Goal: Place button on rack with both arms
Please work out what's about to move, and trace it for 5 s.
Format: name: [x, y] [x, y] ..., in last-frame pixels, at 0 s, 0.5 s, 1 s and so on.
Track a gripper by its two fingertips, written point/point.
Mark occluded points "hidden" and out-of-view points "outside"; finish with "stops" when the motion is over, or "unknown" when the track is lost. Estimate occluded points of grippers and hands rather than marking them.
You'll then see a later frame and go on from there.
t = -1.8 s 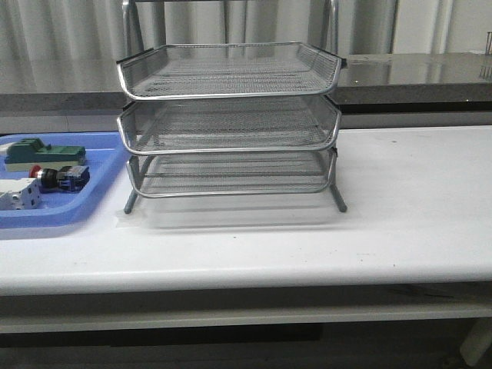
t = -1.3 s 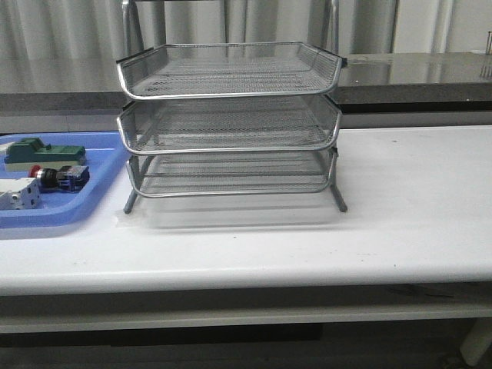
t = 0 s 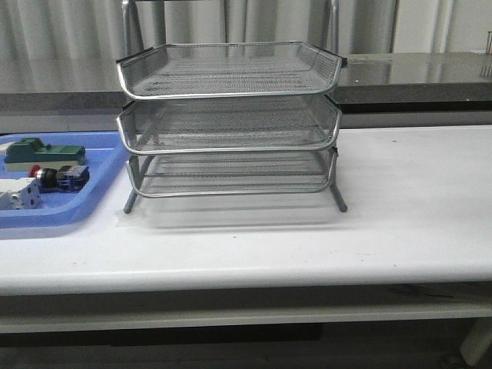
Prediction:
middle wire mesh tray: [229, 126] [229, 126] [229, 126] [229, 126] [229, 126] [227, 130] [226, 147] [226, 159] [226, 163] stops
robot's right gripper: outside [425, 104]/[458, 136] [350, 104]/[370, 133] [308, 124]/[326, 150] [306, 139]/[312, 149] [305, 155]/[310, 164] [323, 184]/[329, 194] [337, 195]/[344, 206] [324, 181]/[355, 225] [352, 159]/[388, 205] [463, 131]/outside

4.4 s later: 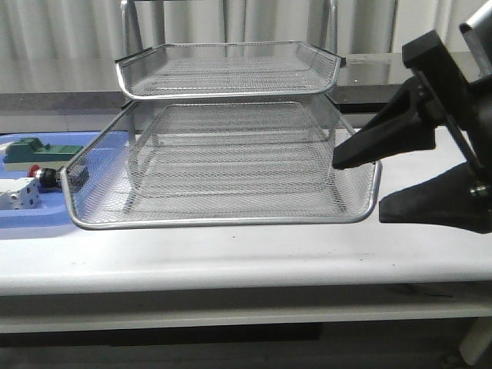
robot's right gripper: [344, 165]/[379, 210] [433, 149]/[484, 185] outside outside outside stops

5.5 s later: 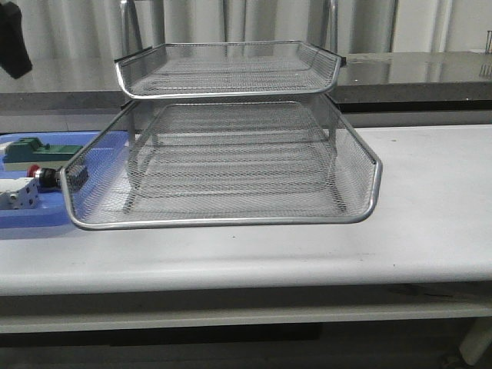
red-capped push button: [59, 178] [59, 178] [59, 178] [59, 178] [59, 178] [59, 176] [58, 143] [48, 83] [48, 52] [71, 52] [129, 98]
robot's left gripper: outside/[3, 74] [20, 116]/[35, 141] [38, 151]/[49, 177] [47, 167]/[57, 192] [52, 170]/[62, 195] [57, 180]/[61, 192] [55, 144]/[63, 153] [40, 80]/[54, 87] [0, 14]/[18, 20] [116, 61]/[130, 66] [223, 122]/[237, 132]

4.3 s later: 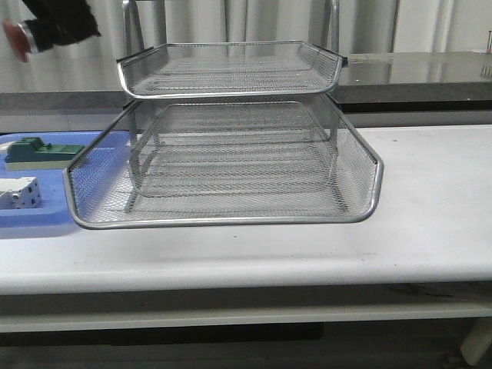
red-capped push button: [48, 34] [106, 80] [163, 126] [221, 171] stops
robot's left gripper: [57, 37]/[73, 41] [198, 88]/[211, 96] [228, 146]/[242, 157] [225, 138]/[252, 158] [226, 98]/[254, 113] [142, 13]/[175, 19] outside outside outside outside outside

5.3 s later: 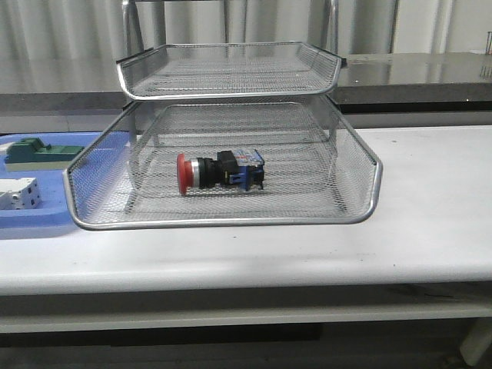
middle wire mesh tray: [226, 163] [226, 163] [226, 163] [226, 163] [226, 163] [226, 163] [227, 149] [229, 131] [230, 121] stops
red-capped push button: [221, 171] [221, 171] [221, 171] [221, 171] [221, 171] [221, 171] [224, 153] [229, 130] [231, 119] stops
robot's right gripper: outside outside outside [421, 193]/[421, 193] [317, 274]/[317, 274] [243, 298]/[243, 298] [235, 271]/[235, 271] [262, 194]/[262, 194] [275, 168]/[275, 168] [289, 157]/[289, 157] [354, 91]/[354, 91]

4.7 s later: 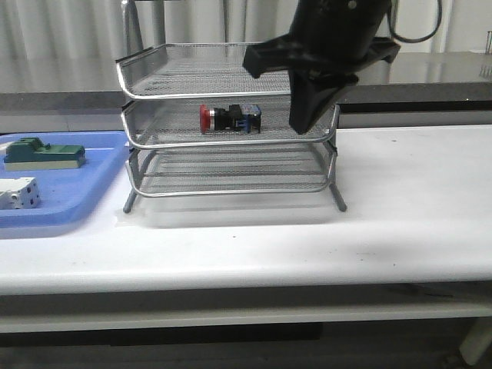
robot's right gripper: [298, 124]/[298, 124] [417, 71]/[417, 71] outside outside outside outside outside outside outside stops

